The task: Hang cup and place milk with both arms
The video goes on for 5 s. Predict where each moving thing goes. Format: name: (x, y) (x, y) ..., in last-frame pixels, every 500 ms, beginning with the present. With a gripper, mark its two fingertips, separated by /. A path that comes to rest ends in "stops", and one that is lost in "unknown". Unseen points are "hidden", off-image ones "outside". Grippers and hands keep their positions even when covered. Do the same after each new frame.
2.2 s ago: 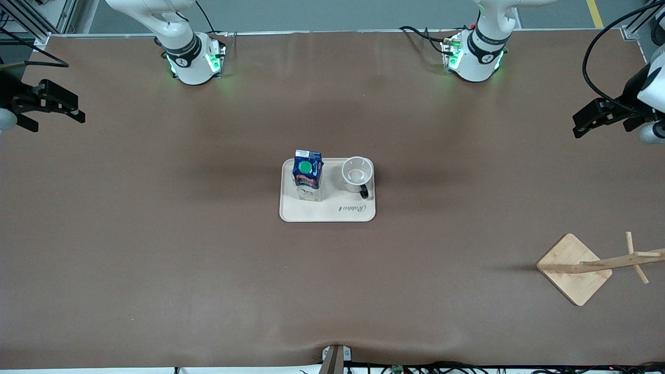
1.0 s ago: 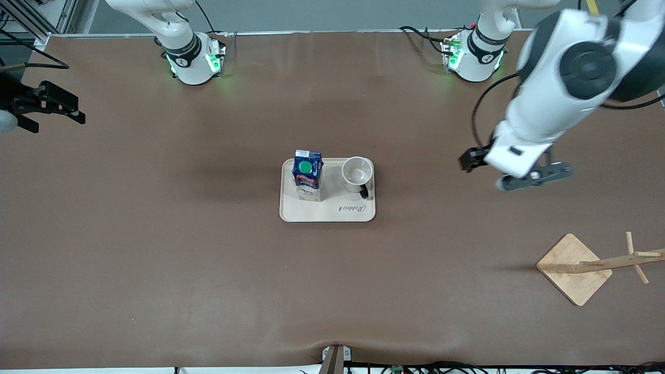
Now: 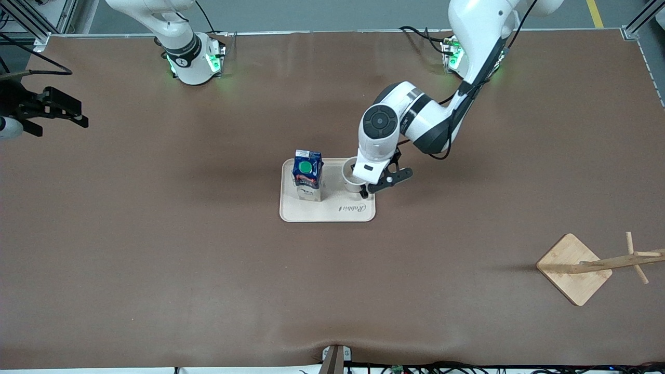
white smiley mug: (357, 175) (357, 175) (355, 177) (380, 185) (454, 202) (532, 217) (591, 215) (611, 221) (619, 229) (618, 237) (619, 246)
robot's left gripper: (365, 173)/(385, 164) (366, 170)/(377, 166) (367, 170)/(369, 169) (385, 176)/(387, 176) (474, 198)/(476, 197) (553, 213)/(556, 212) (615, 211)/(618, 211) (637, 215)/(640, 214) (641, 225)/(644, 225) (641, 230)/(644, 230) (635, 236)/(656, 235)

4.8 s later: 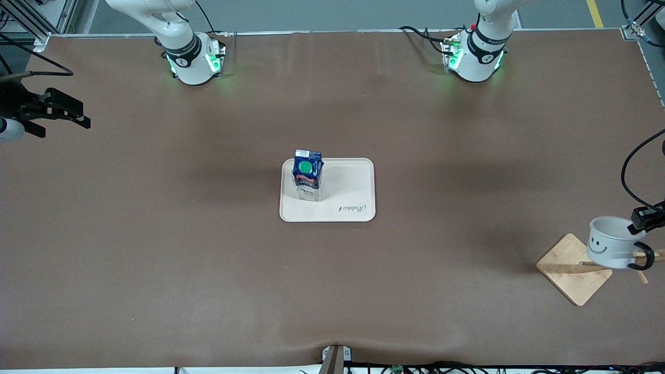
white smiley mug: (617, 244) (620, 249) (621, 262) (621, 265) (620, 254) (620, 252) (621, 263) (621, 260) (620, 253) (621, 262) (621, 261)
blue and white milk carton: (308, 176) (308, 176) (308, 176) (308, 176) (308, 176) (308, 176) (308, 176) (308, 176) (308, 176) (295, 177) (229, 172)
robot's left gripper: (634, 232)/(643, 232) (634, 237)/outside (612, 211)/(651, 208) (590, 172)/(634, 171) (590, 158)/(635, 157) (584, 132)/(632, 132) (573, 119)/(621, 119) (567, 119)/(614, 118) stops
robot's right gripper: (46, 133)/(88, 124) (46, 133)/(87, 124) (55, 139)/(95, 130) (84, 173)/(119, 166) (76, 177)/(110, 173) (151, 161)/(183, 163) (237, 159)/(270, 163) (288, 166)/(319, 169) (290, 167)/(318, 170) (306, 162)/(327, 173) (192, 160)/(215, 170)

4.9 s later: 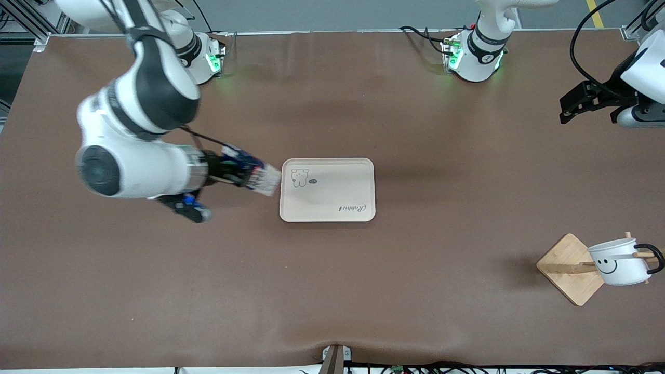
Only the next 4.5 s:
blue and white milk carton: (250, 172) (179, 172) (139, 172) (144, 171) (146, 170) stops
robot's right gripper: (230, 161)/(251, 172) (136, 166)/(159, 171) (117, 171)/(138, 170) (120, 168)/(139, 167) (117, 167)/(143, 166) (117, 166)/(144, 165) (116, 164)/(143, 163) (100, 166)/(131, 163) (48, 166)/(90, 159) (37, 139)/(81, 131)

